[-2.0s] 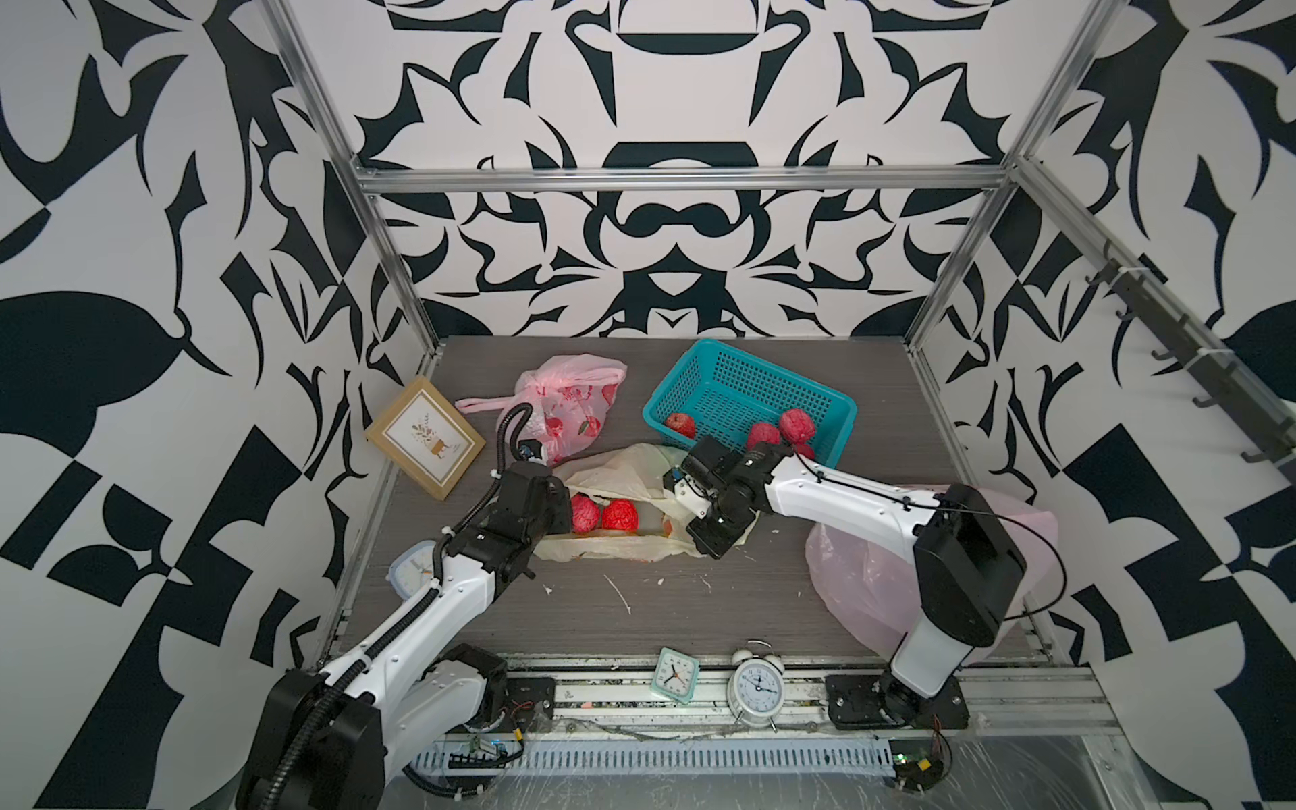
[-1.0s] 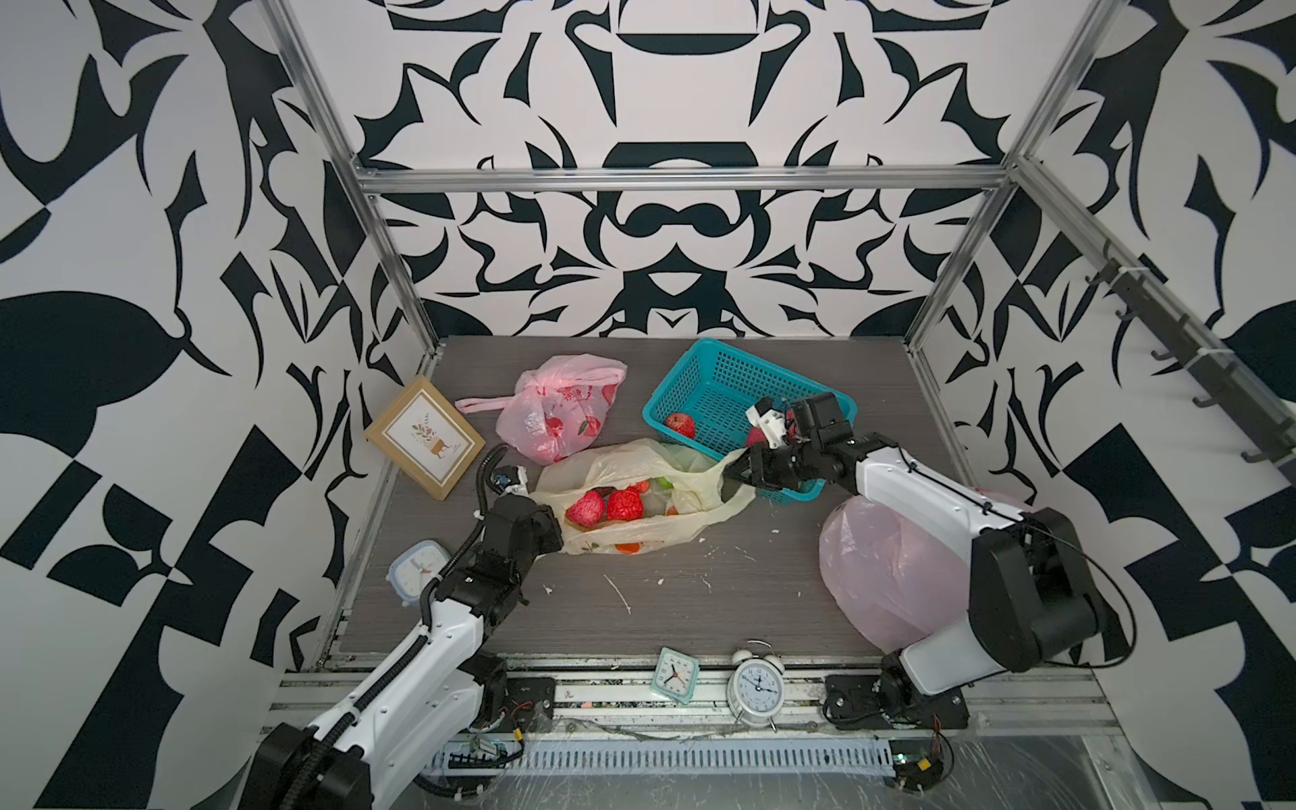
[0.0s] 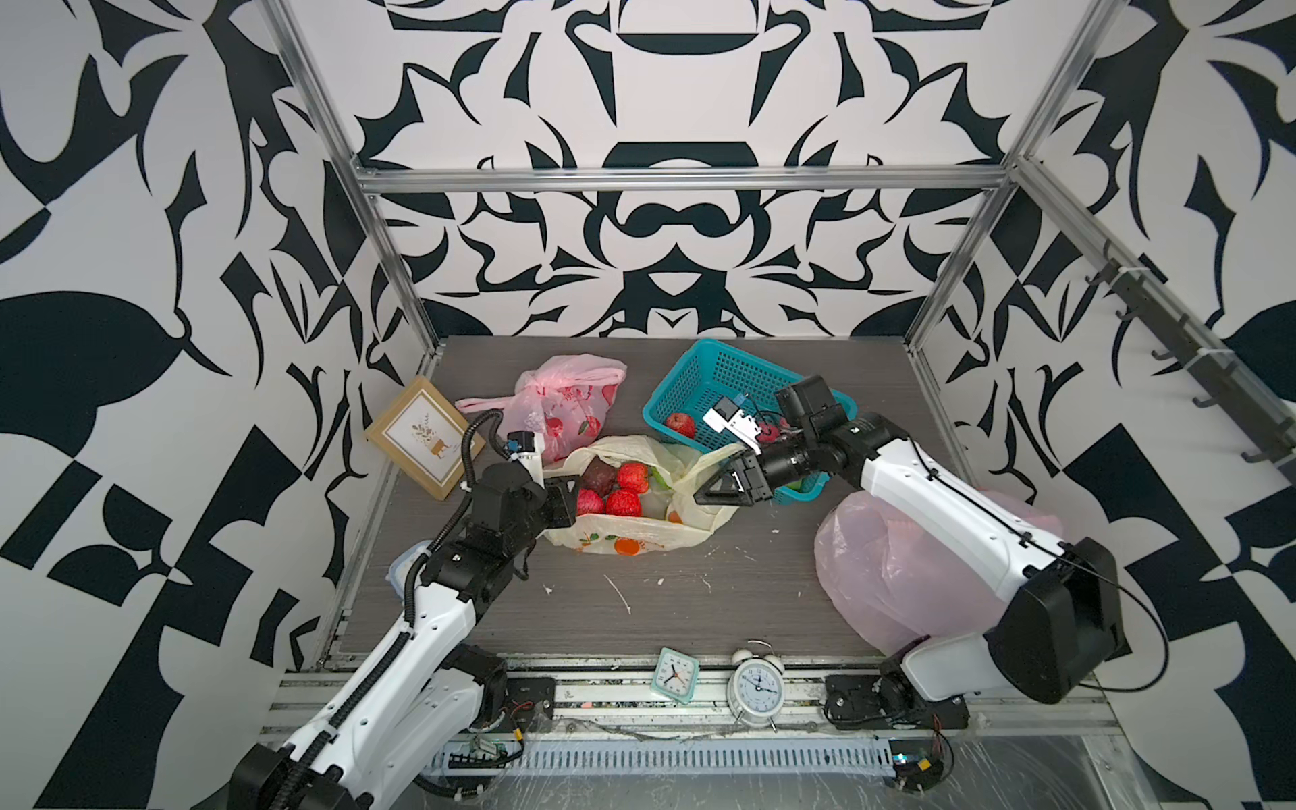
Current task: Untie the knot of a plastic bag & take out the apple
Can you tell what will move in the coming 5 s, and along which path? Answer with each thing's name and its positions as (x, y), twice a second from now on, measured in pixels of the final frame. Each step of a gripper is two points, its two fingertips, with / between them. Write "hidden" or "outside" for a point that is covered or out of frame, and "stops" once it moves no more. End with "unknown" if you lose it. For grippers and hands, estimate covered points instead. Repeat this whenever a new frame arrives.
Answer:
robot's left gripper: (564, 480)/(579, 478) (578, 477)/(593, 476) (581, 492)/(594, 491) (577, 500)/(588, 499) (575, 505)/(585, 504) (575, 508)/(584, 507) (567, 502)/(577, 501) (567, 495)/(576, 494) stops
robot's right gripper: (696, 501)/(699, 495) (700, 566)/(700, 559) (710, 535)/(698, 517) (583, 549)/(586, 544) (591, 522)/(595, 516) (595, 540)/(598, 535) (615, 602)/(618, 597) (626, 589)/(632, 581) (593, 523)/(612, 509) (600, 516)/(631, 500) (605, 510)/(639, 498)

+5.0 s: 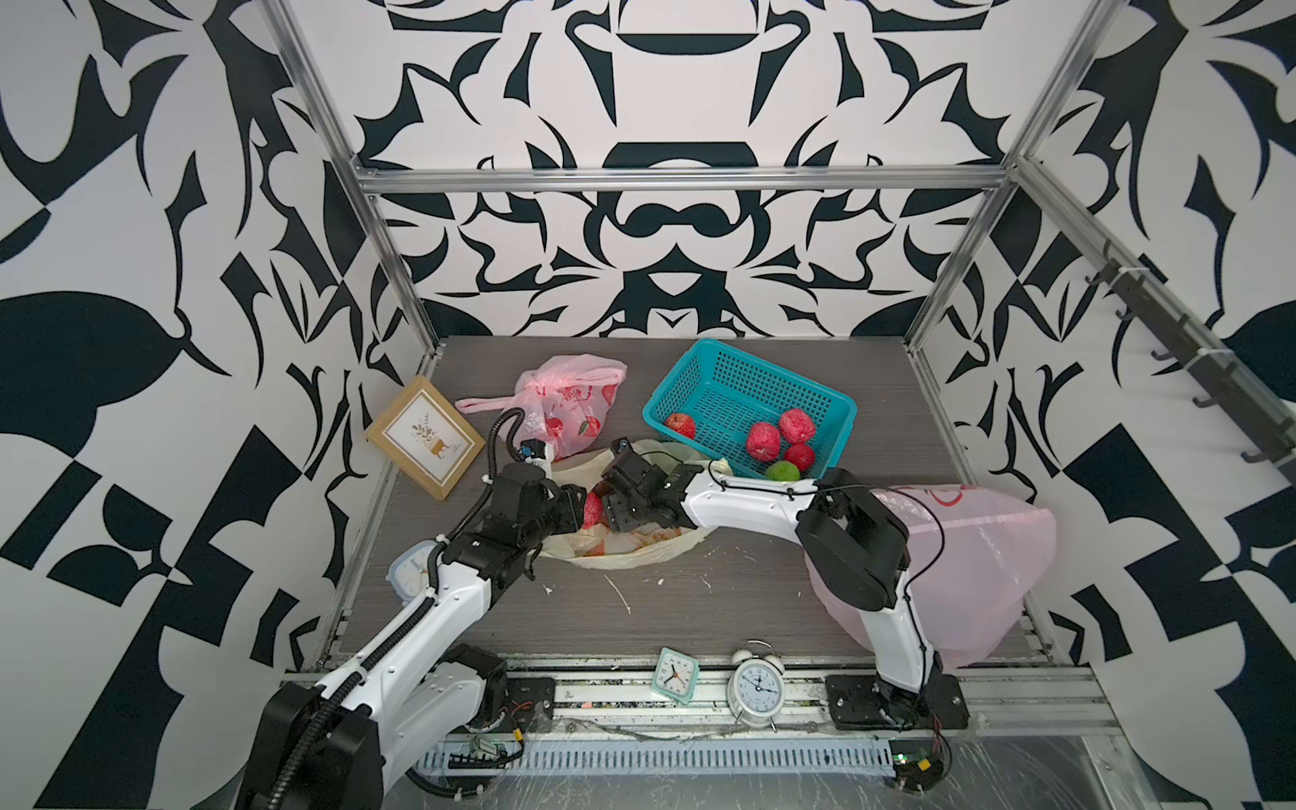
bright red apple: hidden (616, 512) (660, 454) (703, 421) (733, 409) (728, 416) stops
robot's left gripper: (563, 494)/(584, 491) (559, 496)/(587, 494) (565, 484)/(596, 486) (579, 479)/(624, 492) (570, 476)/(616, 487) (588, 499)/(624, 508) (575, 524)/(615, 532) (558, 503)/(604, 506) (571, 505)/(607, 508) (587, 508)/(620, 515) (576, 510)/(614, 519)
robot's right gripper: (605, 510)/(639, 498) (609, 510)/(627, 502) (616, 490)/(626, 477) (718, 383)/(737, 377) (717, 404)/(734, 402) (710, 406)/(736, 403) (717, 383)/(745, 380) (723, 401)/(751, 398) stops

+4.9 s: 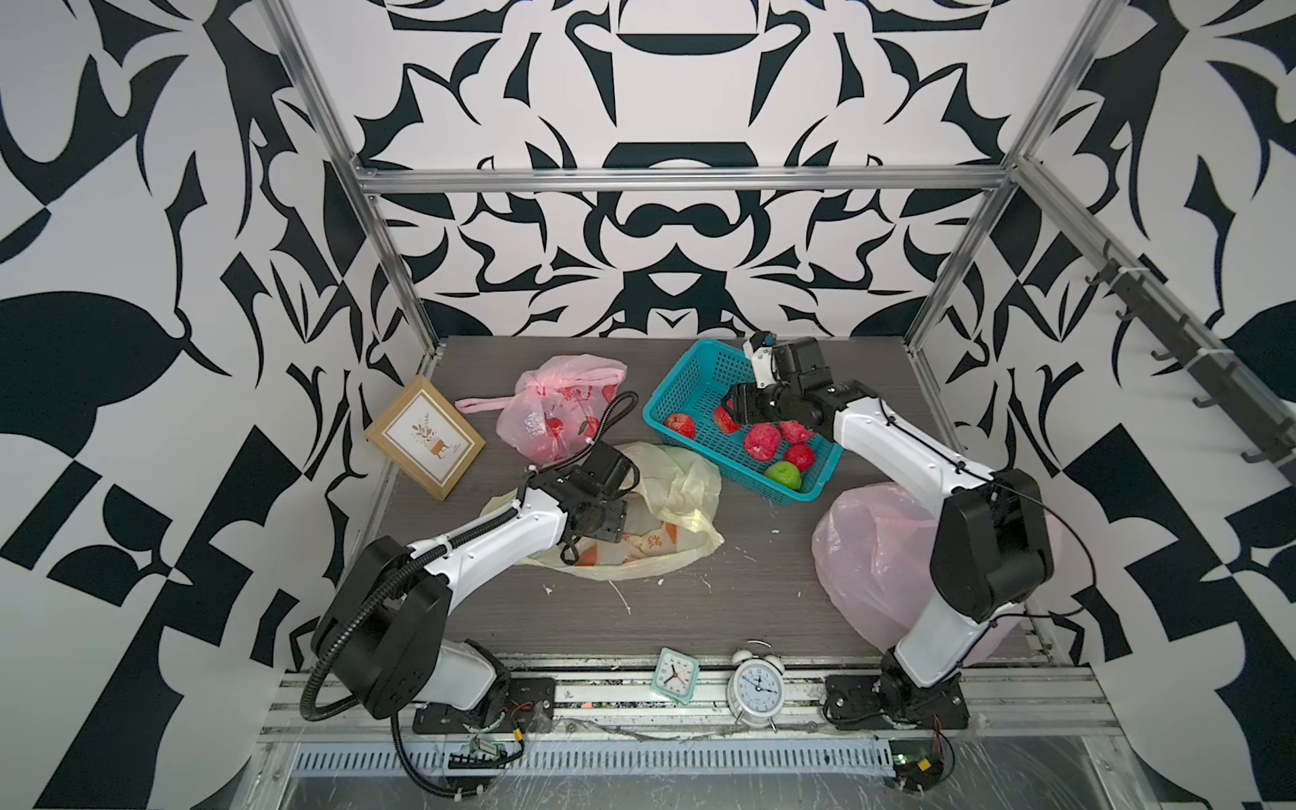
pinkish red apple: hidden hidden hidden hidden hidden (634, 429) (693, 389) (709, 401) hidden hidden hidden
robot's left gripper: (577, 512)/(614, 521) (568, 506)/(608, 515) (559, 502)/(599, 508) (574, 503)/(598, 507) (574, 485)/(601, 488) (613, 420)/(639, 423) (686, 385)/(708, 388) (700, 405)/(727, 412) (684, 372)/(716, 383) (564, 389)/(608, 393) (527, 443)/(575, 445)
robot's right gripper: (722, 401)/(749, 399) (721, 402)/(747, 399) (721, 407)/(747, 404) (723, 403)/(749, 400) (724, 400)/(751, 397) (730, 398)/(758, 394) (747, 392)/(777, 388) (761, 394)/(792, 389) (736, 408)/(761, 395) (608, 572)/(609, 537) (589, 542)/(603, 528)

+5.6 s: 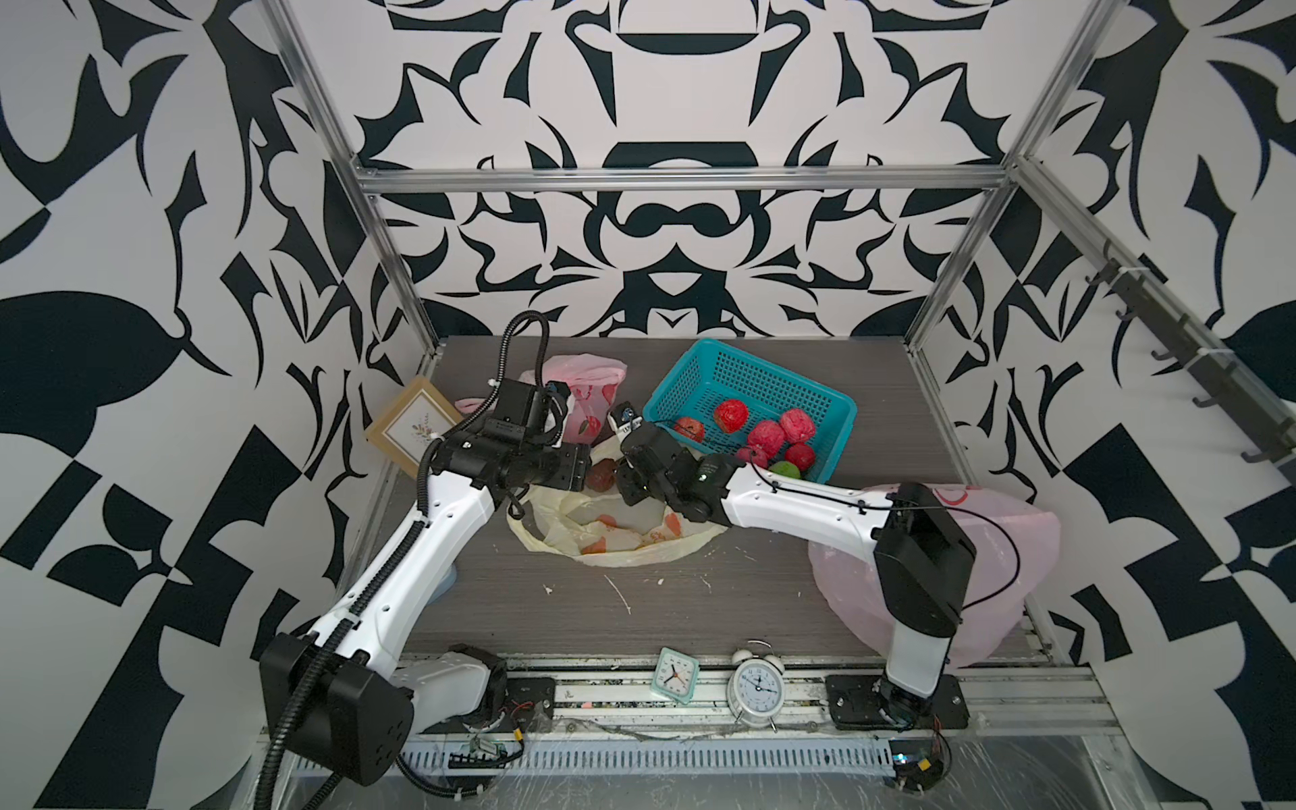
pale yellow plastic bag: (618, 508) (618, 512) (621, 509) (620, 504) (618, 504) (618, 504) (633, 516) (659, 539) stops
dark brown fruit: (601, 474) (601, 477) (601, 480) hidden (603, 476) (603, 474) (603, 472) hidden (655, 555) (652, 561) hidden
bright red apple: hidden hidden hidden hidden hidden (626, 476) (641, 491) (660, 517) (654, 512) hidden hidden
robot's left gripper: (551, 458)/(591, 466) (578, 477)/(587, 480) (580, 469)/(581, 469) (580, 462)/(581, 462) (587, 465)/(588, 465) (588, 464)/(589, 464) (612, 470)/(613, 470) (655, 498)/(656, 499) (628, 530)/(629, 531) (629, 544)/(630, 545) (622, 541)/(623, 542)
robot's right gripper: (615, 463)/(626, 458) (607, 452)/(618, 446) (591, 503)/(598, 487) (575, 508)/(584, 496) (608, 481)/(619, 472) (608, 490)/(617, 475) (648, 506)/(655, 491) (659, 512)/(666, 500) (650, 552)/(661, 541) (639, 551)/(668, 528) (628, 559)/(663, 531)

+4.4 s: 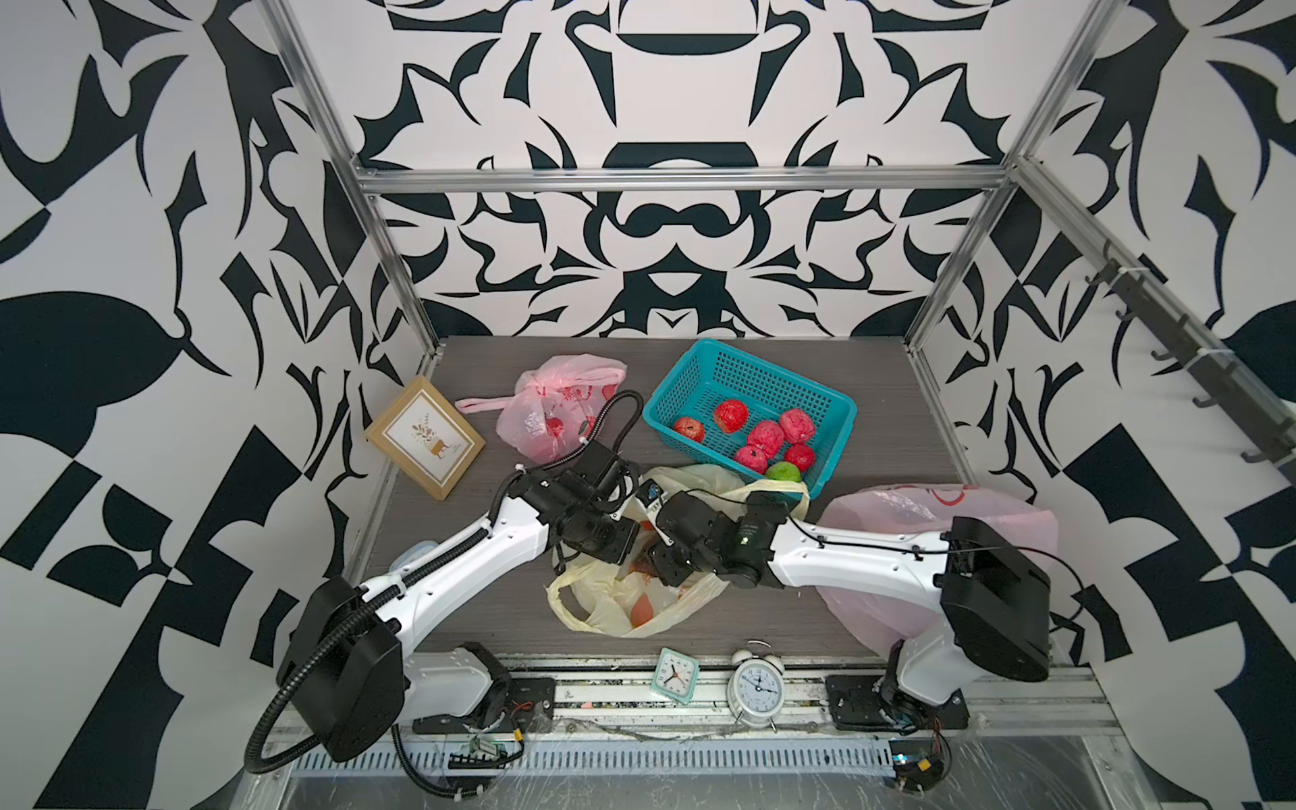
dark brown fruit: (652, 561) hidden hidden hidden hidden (657, 538) (694, 416) (731, 387) (760, 399) (770, 399) hidden
robot's left gripper: (627, 548)/(628, 549) (624, 543)/(625, 543) (619, 540)/(619, 540) (616, 536)/(617, 537) (616, 533)/(617, 534) (611, 530)/(612, 530) (602, 518)/(603, 518) stops
robot's right gripper: (640, 555)/(665, 534) (628, 559)/(663, 531) (632, 558)/(662, 533) (629, 560)/(658, 536) (628, 569)/(660, 540) (627, 551)/(654, 526) (657, 438)/(683, 416) (729, 367)/(761, 364) (741, 391)/(776, 389) (749, 389)/(783, 390) (739, 392)/(774, 394)

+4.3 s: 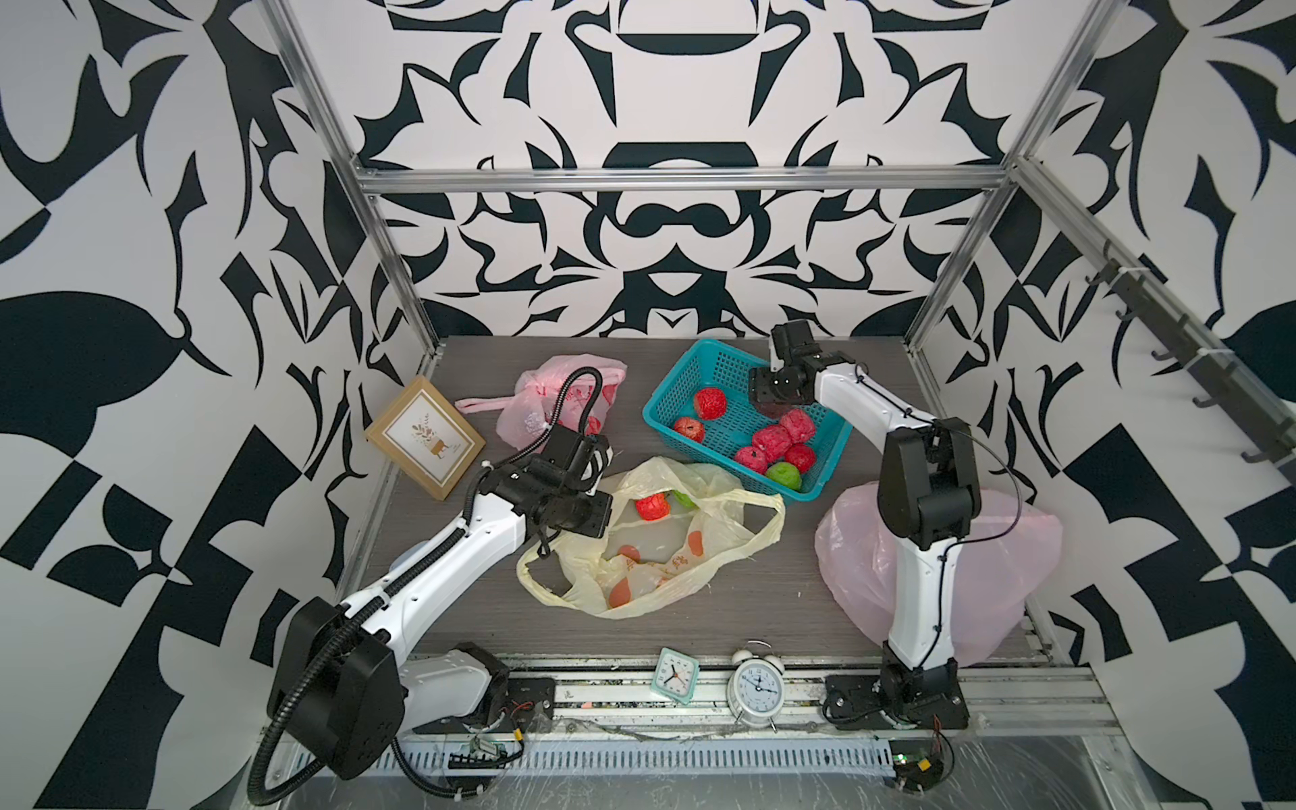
bright red apple: (652, 504) (652, 504) (652, 504) (652, 504) hidden (648, 506) hidden hidden hidden (713, 382) (726, 387)
robot's right gripper: (750, 388)/(784, 389) (742, 395)/(776, 397) (749, 362)/(782, 360) (662, 523)/(671, 480) (625, 556)/(647, 533) (628, 513)/(660, 492) (626, 512)/(658, 492) (630, 508)/(653, 493) (641, 534)/(654, 509) (713, 354)/(737, 341) (714, 399)/(737, 396)

